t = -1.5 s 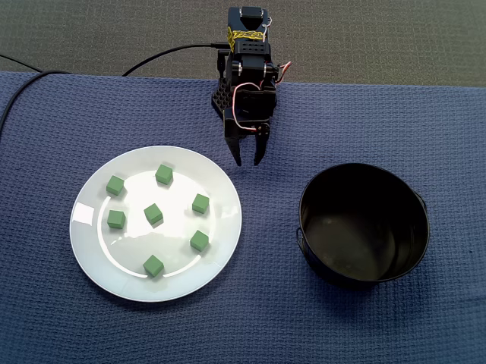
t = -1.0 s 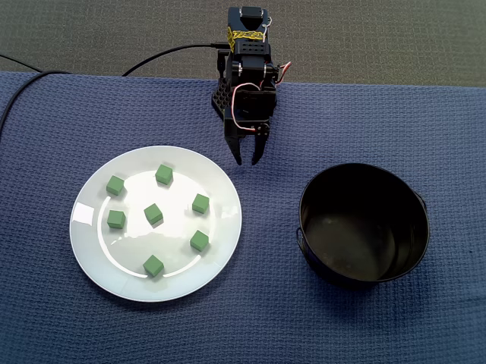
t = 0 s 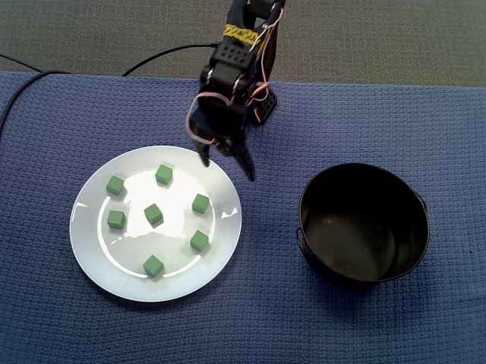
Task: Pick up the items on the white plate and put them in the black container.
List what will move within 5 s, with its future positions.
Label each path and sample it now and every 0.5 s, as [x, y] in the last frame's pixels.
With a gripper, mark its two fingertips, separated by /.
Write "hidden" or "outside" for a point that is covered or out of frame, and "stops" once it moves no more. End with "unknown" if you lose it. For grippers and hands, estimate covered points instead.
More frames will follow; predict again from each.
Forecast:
green cube: [200, 203] [200, 203] [200, 203] [199, 203] [186, 196] [171, 180] [242, 201] [313, 223] [359, 238] [368, 243] [377, 248]
gripper: [208, 166]/[236, 184] [183, 188]/[212, 209] [184, 195]/[211, 211] [184, 198]/[197, 206] [187, 199]/[189, 200] [152, 173]/[153, 174] [320, 152]/[322, 151] [357, 229]/[360, 230] [350, 236]/[361, 242] [320, 204]/[353, 216] [187, 192]/[213, 217]

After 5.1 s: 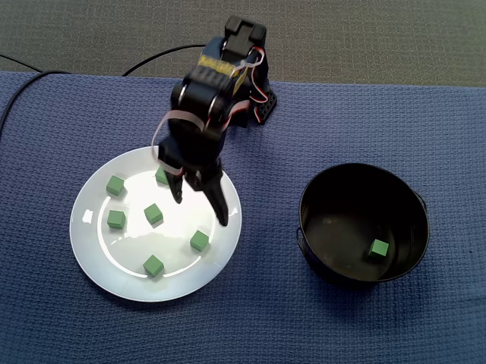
green cube: [199, 240] [199, 240] [198, 240] [198, 240] [245, 207] [293, 174] [332, 155] [342, 192] [364, 220] [387, 228] [387, 228]
gripper: [179, 200]/[206, 225] [180, 223]/[208, 243] [178, 231]/[203, 248] [180, 232]/[197, 245] [178, 236]/[180, 237] [128, 232]/[130, 234] [344, 150]/[347, 149] [343, 208]/[346, 208] [337, 210]/[371, 209] [266, 167]/[306, 174] [190, 148]/[225, 169]

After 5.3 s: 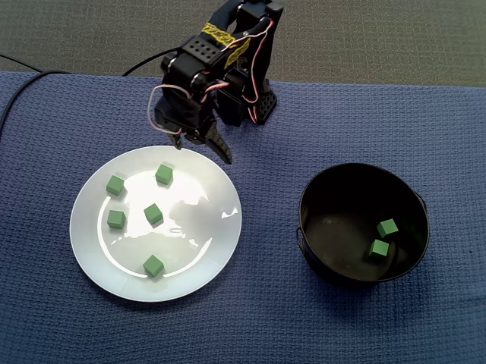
green cube: [164, 174] [164, 174] [164, 174] [163, 174] [160, 174] [147, 174] [128, 185] [239, 171] [345, 189] [361, 228] [345, 253]
gripper: [178, 149]/[212, 171] [155, 161]/[190, 180] [147, 164]/[179, 182] [140, 168]/[170, 186] [144, 171]/[167, 184] [145, 172]/[147, 173] [129, 180]/[130, 182] [180, 191]/[183, 192] [354, 195]/[356, 195] [363, 222]/[365, 223] [353, 210]/[388, 215]

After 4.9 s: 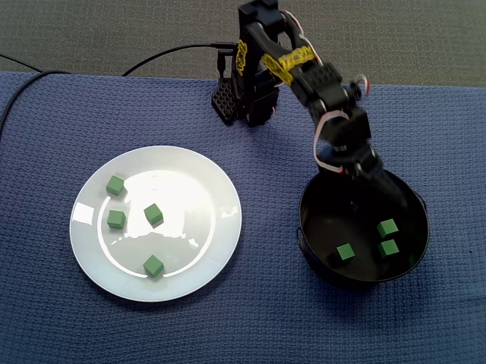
green cube: [153, 214] [153, 214] [153, 214] [153, 214] [153, 214] [153, 214] [152, 212] [150, 210] [144, 209] [134, 190] [225, 203]
gripper: [356, 215]/[387, 225] [221, 205]/[257, 211] [120, 208]/[134, 229] [139, 212]/[149, 235] [137, 198]/[147, 221] [141, 195]/[151, 216] [142, 200]/[152, 218] [139, 205]/[143, 213] [138, 205]/[140, 208] [112, 194]/[113, 195] [317, 188]/[320, 187]

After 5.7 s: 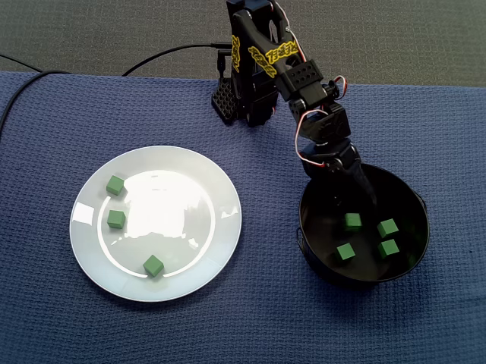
green cube: [115, 185] [115, 185] [115, 185] [115, 185] [115, 185] [115, 185] [113, 184] [98, 182] [66, 179] [190, 167] [324, 183]
gripper: [342, 210]/[356, 213] [269, 180]/[296, 187] [132, 150]/[155, 163] [101, 164]/[123, 177] [96, 176]/[119, 190] [92, 183]/[115, 197] [95, 184]/[115, 196] [102, 181]/[104, 183] [52, 178]/[54, 180] [182, 155]/[184, 154] [337, 200]/[339, 200]

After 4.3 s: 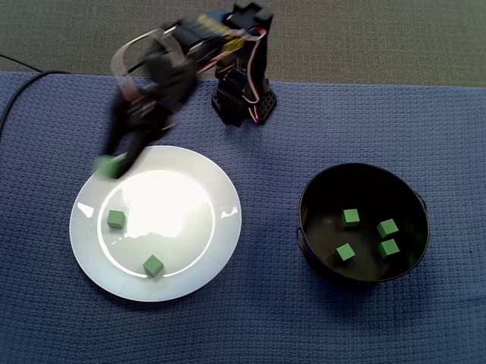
green cube: [350, 218] [350, 218] [350, 213] [349, 208] stops
green cube: [109, 167] [313, 167] [339, 206] [361, 239] stops
green cube: [116, 219] [116, 219] [116, 219] [116, 219] [116, 219] [116, 219] [116, 219] [116, 219] [116, 219] [113, 219] [103, 218]
gripper: [91, 170]/[92, 171] [304, 173]/[305, 172] [334, 213]/[336, 213] [328, 207]/[357, 215] [217, 198]/[246, 206] [113, 198]/[138, 213] [99, 202]/[121, 216] [95, 214]/[117, 227] [95, 218]/[117, 231] [99, 219]/[107, 223] [98, 221]/[101, 222]

